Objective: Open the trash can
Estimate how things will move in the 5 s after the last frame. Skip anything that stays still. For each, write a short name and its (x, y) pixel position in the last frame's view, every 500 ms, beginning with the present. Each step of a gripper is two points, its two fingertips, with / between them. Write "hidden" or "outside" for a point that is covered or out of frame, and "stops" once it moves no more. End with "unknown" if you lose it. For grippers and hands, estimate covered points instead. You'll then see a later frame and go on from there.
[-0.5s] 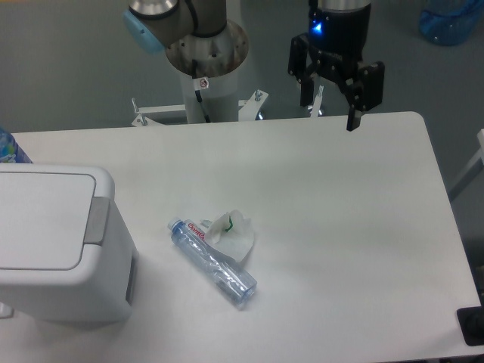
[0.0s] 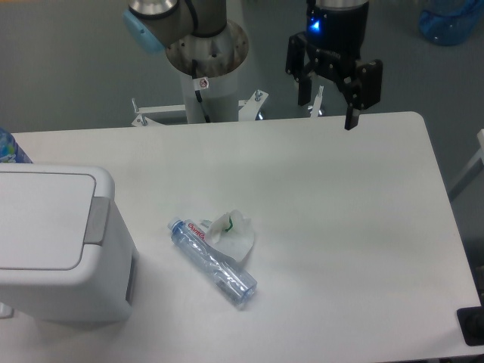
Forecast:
gripper: (351, 125)/(308, 103) (330, 137)/(279, 120) (266, 173)/(210, 161) (210, 207)/(150, 199) (177, 227)/(116, 219) (167, 232)/(107, 223) (163, 237)/(103, 228) (161, 238)/(102, 229) (161, 239)/(103, 229) (161, 240)/(103, 230) (168, 239)/(105, 230)

